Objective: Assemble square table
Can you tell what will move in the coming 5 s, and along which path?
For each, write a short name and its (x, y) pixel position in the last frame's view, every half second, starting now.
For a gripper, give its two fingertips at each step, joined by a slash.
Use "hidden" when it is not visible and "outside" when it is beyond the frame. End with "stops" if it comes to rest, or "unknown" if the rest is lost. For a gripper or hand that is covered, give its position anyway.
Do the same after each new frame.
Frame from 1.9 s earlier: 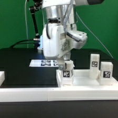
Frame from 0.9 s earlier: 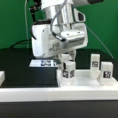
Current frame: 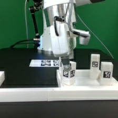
gripper: (71, 65)/(68, 70) (64, 65)/(73, 71) (61, 65)/(78, 69) (58, 66)/(74, 68) (62, 66)/(70, 68) (63, 66)/(69, 68) (64, 66)/(66, 69) (67, 66)/(65, 69) (68, 66)/(63, 68) (71, 63)/(67, 70) (66, 63)/(71, 70)

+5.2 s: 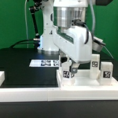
gripper: (64, 64)/(73, 72) (62, 64)/(79, 71) (60, 65)/(80, 70) (65, 66)/(74, 68) (65, 66)/(74, 69) (67, 67)/(73, 70) (68, 67)/(71, 70) (70, 67)/(70, 70) (72, 67)/(69, 70) (73, 67)/(69, 70) (73, 67)/(68, 69)

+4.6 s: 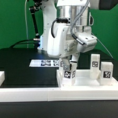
gripper: (73, 67)/(69, 69) (73, 67)/(68, 70) (74, 65)/(69, 71) (69, 65)/(72, 71) (65, 64)/(77, 71) (61, 65)/(79, 71) (60, 65)/(76, 70) (64, 66)/(73, 69) (67, 66)/(72, 69) (69, 67)/(70, 70) (70, 67)/(69, 70)

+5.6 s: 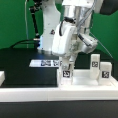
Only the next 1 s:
gripper: (70, 67)/(67, 69) (71, 67)/(66, 70) (79, 61)/(74, 64)

